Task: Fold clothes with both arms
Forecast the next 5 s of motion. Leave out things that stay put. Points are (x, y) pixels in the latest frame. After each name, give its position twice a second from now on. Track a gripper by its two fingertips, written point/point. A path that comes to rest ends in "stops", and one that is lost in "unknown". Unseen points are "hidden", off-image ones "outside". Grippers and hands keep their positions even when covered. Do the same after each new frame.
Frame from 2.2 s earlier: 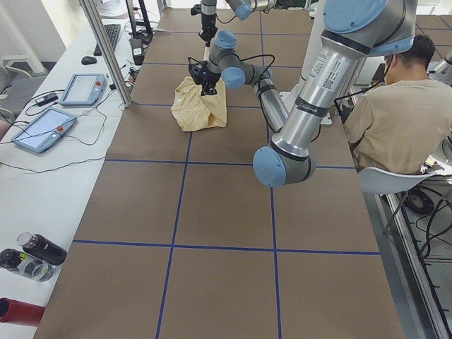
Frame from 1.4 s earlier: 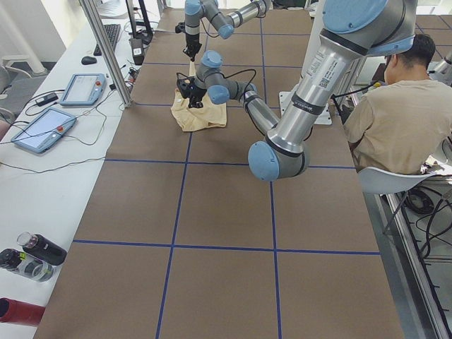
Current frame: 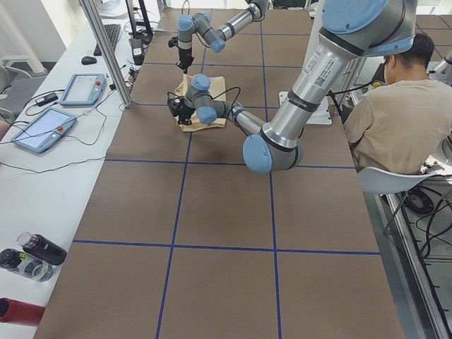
pale yellow shirt: (201, 104) (201, 104) (202, 104) (202, 104) (202, 104) (202, 104) (202, 104) (203, 103) (210, 97) (228, 92) (244, 89)
robot's left gripper: (180, 123)/(180, 123) (180, 124)/(179, 124) (180, 125)/(178, 120) (175, 119)/(172, 113) (174, 120)/(171, 114) (174, 121)/(171, 115) (173, 121)/(171, 115) (173, 122)/(171, 116) (174, 122)/(171, 116) (176, 111)/(174, 105) (188, 103)/(185, 96)
robot's right gripper: (186, 74)/(186, 74) (186, 75)/(186, 75) (182, 78)/(187, 75) (190, 74)/(197, 70) (204, 70)/(211, 68) (213, 75)/(221, 73) (219, 82)/(227, 80) (222, 82)/(224, 82) (227, 74)/(227, 74) (258, 74)/(259, 74) (279, 77)/(281, 75)

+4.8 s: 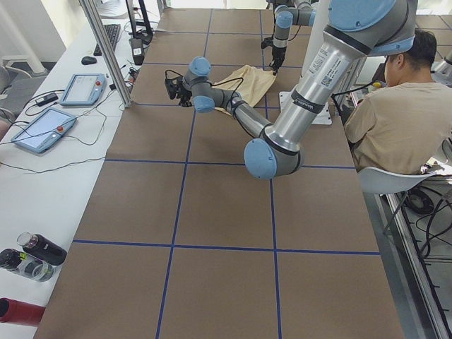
pale yellow shirt: (243, 88) (246, 89) (245, 90) (244, 90) (244, 90) (244, 90) (244, 90) (239, 94) (232, 104) (225, 106) (219, 109)
robot's left gripper: (181, 105)/(179, 99) (205, 104)/(201, 96) (229, 111)/(223, 103) (239, 118)/(234, 110) (241, 121)/(237, 114) (240, 120)/(237, 115) (237, 114)/(237, 114) (222, 116)/(222, 115) (189, 117)/(189, 117) (173, 120)/(172, 115) (183, 119)/(182, 108)
robot's right gripper: (275, 76)/(275, 75) (268, 74)/(274, 70) (238, 58)/(249, 56) (224, 57)/(236, 55) (222, 57)/(234, 55) (222, 57)/(234, 55) (222, 58)/(234, 56) (222, 59)/(233, 56) (222, 59)/(233, 57) (220, 64)/(231, 62) (225, 76)/(235, 73)

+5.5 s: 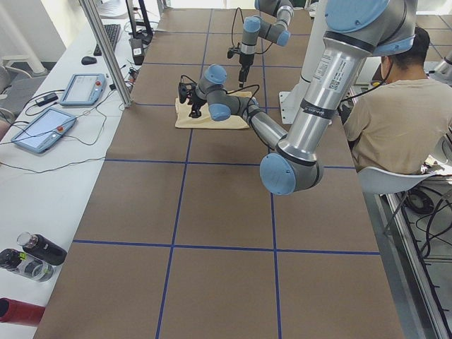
robot's left gripper: (190, 116)/(189, 105) (192, 117)/(191, 106) (192, 117)/(191, 106) (192, 117)/(191, 106) (192, 116)/(191, 105) (193, 116)/(192, 105) (193, 116)/(192, 105) (193, 116)/(192, 105) (193, 116)/(192, 105) (194, 115)/(193, 104) (216, 111)/(212, 100)
robot's right gripper: (241, 87)/(244, 82) (245, 94)/(253, 91) (244, 94)/(254, 93) (244, 95)/(253, 94) (244, 95)/(254, 95) (244, 96)/(254, 95) (244, 97)/(254, 96) (246, 97)/(253, 97) (246, 96)/(247, 96) (247, 92)/(247, 92) (250, 92)/(250, 92)

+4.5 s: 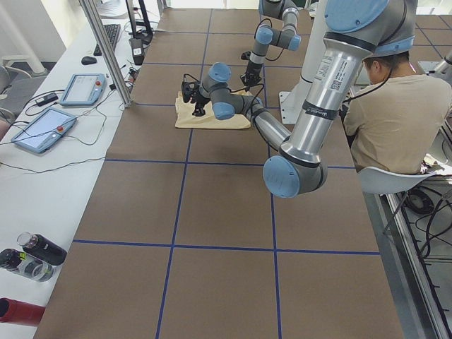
robot's left gripper: (194, 115)/(193, 104) (216, 111)/(212, 100) (239, 115)/(232, 106) (248, 124)/(241, 116) (253, 128)/(246, 120) (251, 125)/(249, 122) (252, 113)/(252, 113) (258, 94)/(258, 94) (246, 99)/(246, 98) (226, 105)/(226, 105) (209, 111)/(209, 111)
robot's right gripper: (247, 92)/(247, 92) (250, 92)/(250, 92) (252, 92)/(253, 92) (253, 92)/(253, 92) (253, 93)/(253, 93) (252, 92)/(253, 92) (252, 90)/(253, 90) (254, 74)/(254, 74) (237, 74)/(238, 74) (219, 82)/(220, 82) (208, 85)/(208, 85)

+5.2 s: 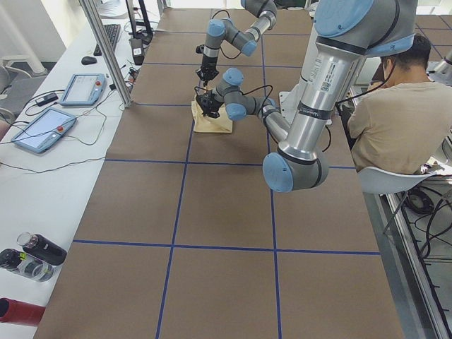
robot's left gripper: (204, 115)/(204, 115) (192, 120)/(190, 116) (169, 124)/(165, 117) (173, 123)/(171, 113) (182, 144)/(184, 126) (181, 188)/(193, 170) (187, 228)/(202, 209) (195, 226)/(208, 204) (198, 225)/(210, 203) (197, 225)/(209, 203) (199, 219)/(210, 197)
robot's right gripper: (205, 87)/(206, 87) (195, 92)/(195, 91) (173, 87)/(181, 85) (174, 74)/(186, 71) (185, 52)/(192, 46) (200, 27)/(202, 21) (213, 13)/(212, 7) (215, 8)/(214, 2) (224, 7)/(223, 1) (230, 6)/(229, 0) (231, 7)/(230, 1)

